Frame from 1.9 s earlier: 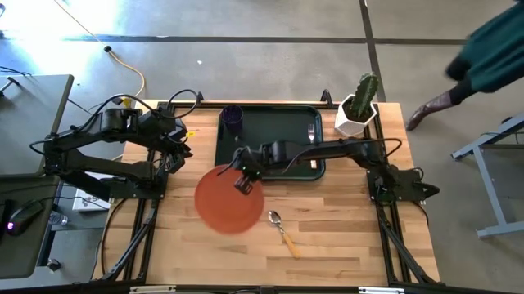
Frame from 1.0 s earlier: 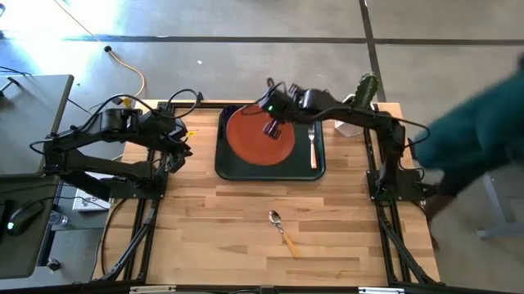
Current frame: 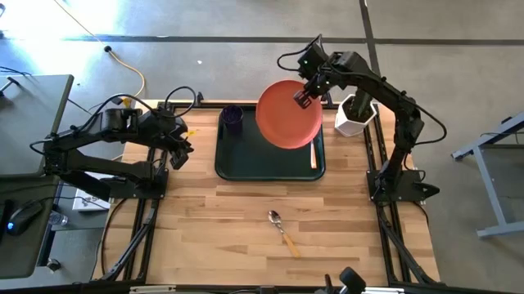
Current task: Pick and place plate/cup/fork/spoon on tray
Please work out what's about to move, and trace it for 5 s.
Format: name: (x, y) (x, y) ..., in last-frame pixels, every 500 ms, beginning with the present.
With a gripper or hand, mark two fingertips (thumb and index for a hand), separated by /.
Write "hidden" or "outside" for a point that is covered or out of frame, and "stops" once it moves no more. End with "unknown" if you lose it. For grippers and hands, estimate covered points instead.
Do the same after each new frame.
orange plate: (289, 114) (278, 129) (275, 134) (273, 137) (272, 142) (268, 142) (268, 144) (267, 145) stops
robot's left gripper: (191, 145)/(193, 149) (190, 144)/(193, 148) (190, 143)/(192, 147) (195, 132)/(198, 136) (204, 117)/(206, 122) stops
robot's right gripper: (308, 93)/(308, 93) (300, 108)/(300, 108) (299, 122)/(299, 122) (299, 134)/(299, 134) (299, 142)/(299, 142) (294, 147)/(294, 147) (294, 150)/(294, 150) (293, 151)/(295, 152) (291, 151)/(294, 152) (292, 149)/(295, 151) (287, 152)/(290, 153)

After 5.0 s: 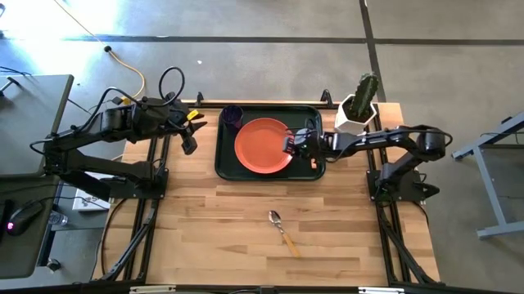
robot's left gripper: (204, 116)/(206, 121) (204, 116)/(206, 121) (206, 121)/(208, 125) (208, 126)/(210, 131) stops
robot's right gripper: (287, 152)/(290, 153) (276, 159)/(278, 159) (265, 160)/(267, 158) (260, 170)/(258, 167) (270, 192)/(274, 188) (275, 218)/(280, 215) (280, 229)/(285, 225) (284, 234)/(289, 230) (284, 237)/(289, 232) (283, 238)/(288, 234) (287, 231)/(289, 230)

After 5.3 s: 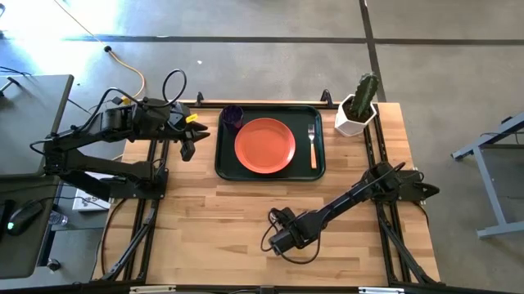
spoon with wooden handle: (284, 231) (282, 228) (279, 225) (275, 204) (275, 180) (285, 159) (298, 142) (305, 133) (305, 136) (305, 139) (304, 143)
robot's left gripper: (208, 129)/(209, 133) (208, 129)/(209, 133) (208, 129)/(209, 133) (208, 129)/(209, 133) (208, 129)/(209, 133) (208, 128)/(209, 133) (208, 128)/(209, 133) (206, 123)/(208, 128) (200, 111)/(203, 115) (198, 107)/(201, 112) (199, 107)/(202, 112)
robot's right gripper: (288, 231)/(289, 230) (286, 232)/(287, 232) (279, 227)/(279, 226) (275, 205)/(275, 204) (284, 174)/(284, 174) (289, 150)/(290, 150) (314, 132)/(314, 131) (324, 135)/(324, 135) (308, 140)/(309, 140) (304, 140)/(305, 140) (302, 148)/(303, 149)

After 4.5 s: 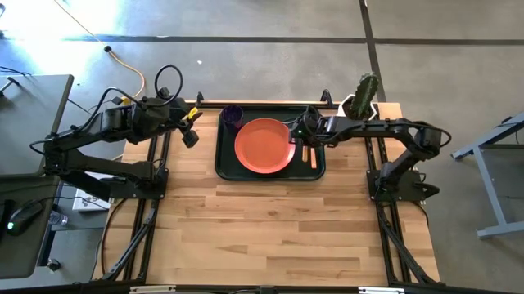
robot's left gripper: (198, 107)/(201, 112) (199, 107)/(202, 112) (199, 107)/(202, 112) (199, 107)/(202, 112) (199, 107)/(202, 112) (199, 107)/(202, 112) (199, 107)/(202, 112) (199, 107)/(202, 112) (199, 107)/(202, 112) (200, 118)/(202, 123) (201, 130)/(203, 135)
robot's right gripper: (304, 140)/(305, 140) (302, 148)/(303, 149) (302, 150)/(303, 150) (301, 150)/(304, 150) (300, 150)/(304, 150) (301, 150)/(304, 150) (301, 151)/(304, 151) (300, 150)/(306, 151) (300, 146)/(306, 147) (296, 138)/(301, 139) (286, 108)/(290, 107)

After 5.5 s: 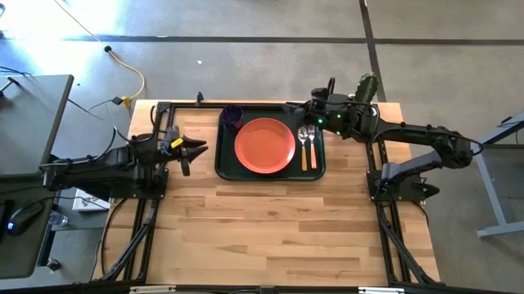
robot's right gripper: (282, 105)/(286, 104) (278, 107)/(280, 105) (294, 104)/(295, 100) (330, 116)/(331, 111) (330, 147)/(331, 142) (329, 156)/(330, 151) (325, 163)/(326, 159) stops

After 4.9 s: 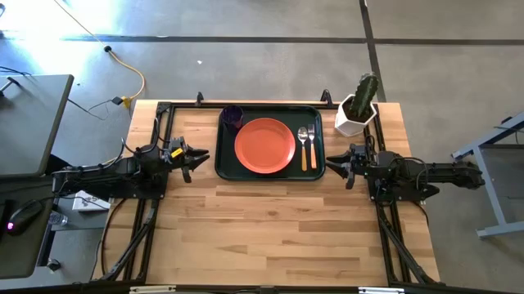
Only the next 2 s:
human hand: outside (1, 221)/(9, 216) (9, 218)/(22, 212) stops

